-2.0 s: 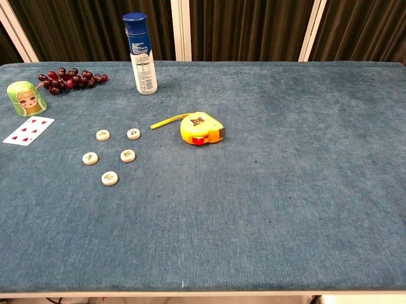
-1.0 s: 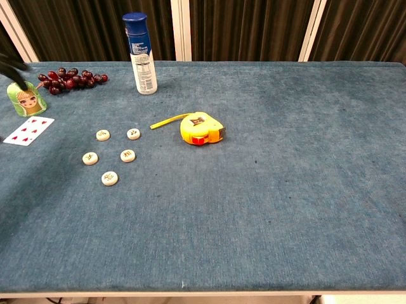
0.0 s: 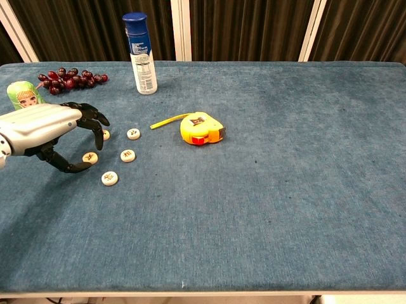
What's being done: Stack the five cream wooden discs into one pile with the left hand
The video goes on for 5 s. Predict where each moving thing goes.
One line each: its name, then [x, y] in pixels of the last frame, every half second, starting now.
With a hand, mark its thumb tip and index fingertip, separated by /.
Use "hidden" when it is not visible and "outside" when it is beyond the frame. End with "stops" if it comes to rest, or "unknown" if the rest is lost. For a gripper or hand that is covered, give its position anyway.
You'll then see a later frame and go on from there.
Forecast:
cream wooden disc with black character: [90, 158] [89, 159] [96, 129] [105, 125] [104, 129] [102, 131] stops
cream wooden disc with red character: [128, 156] [128, 156] [128, 156] [128, 156] [128, 156] [128, 156] [128, 156] [128, 156] [128, 156] [128, 155] [125, 146]
left robot hand: [90, 165]/[100, 149] [88, 166]/[92, 153] [95, 136]/[100, 122] [106, 130]/[108, 119] [104, 134]/[106, 122] [101, 136]/[103, 125] [104, 135]/[109, 121] [130, 156]/[138, 139] [127, 162]/[136, 146] [124, 162]/[132, 149] [122, 152]/[126, 139]

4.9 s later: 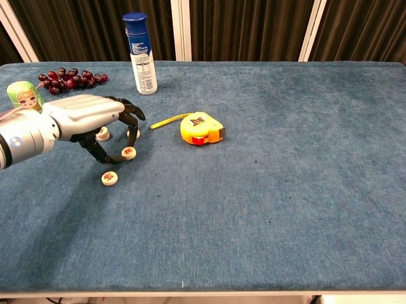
cream wooden disc with red character: [129, 153] [112, 118] [104, 124] [101, 127] stops
cream wooden disc with black character: [133, 134] [133, 134] [133, 134] [133, 134] [133, 134] [133, 134] [133, 134] [133, 134] [133, 133] [131, 124] [104, 118]
left robot hand: [125, 159]/[130, 146] [109, 123]/[112, 111] [101, 129]/[104, 118] [98, 131]/[101, 121] [98, 132]/[101, 121] [101, 131]/[108, 118] [130, 135]/[137, 120] [135, 138]/[140, 125] [133, 139]/[136, 127] [129, 130]/[132, 118] [103, 124]/[105, 111]

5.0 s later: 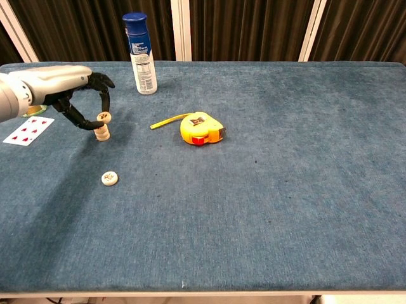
cream wooden disc with black character: [104, 118] [99, 122] [97, 123] [97, 123] [98, 124] [98, 124] hidden hidden [98, 124] stops
cream wooden disc with red character: [110, 179] [110, 179] [110, 179] [110, 179] [110, 179] [110, 179] [110, 179] [110, 179] [108, 156] [106, 115] [99, 117]
left robot hand: [103, 124]/[105, 111] [98, 127]/[100, 116] [96, 128]/[98, 117] [96, 129]/[98, 118] [98, 127]/[104, 115] [102, 162]/[115, 142] [101, 186]/[115, 163] [103, 189]/[115, 172] [103, 165]/[113, 149] [104, 122]/[110, 108] [99, 122]/[101, 111]

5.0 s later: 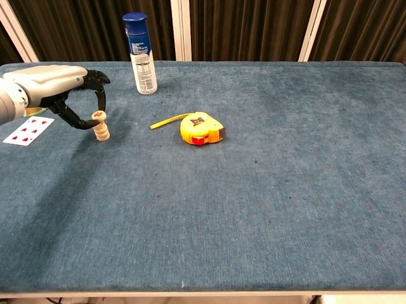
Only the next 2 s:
left robot hand: [99, 122]/[101, 111] [96, 125]/[98, 113] [94, 126]/[97, 114] [85, 115]/[92, 97] outside

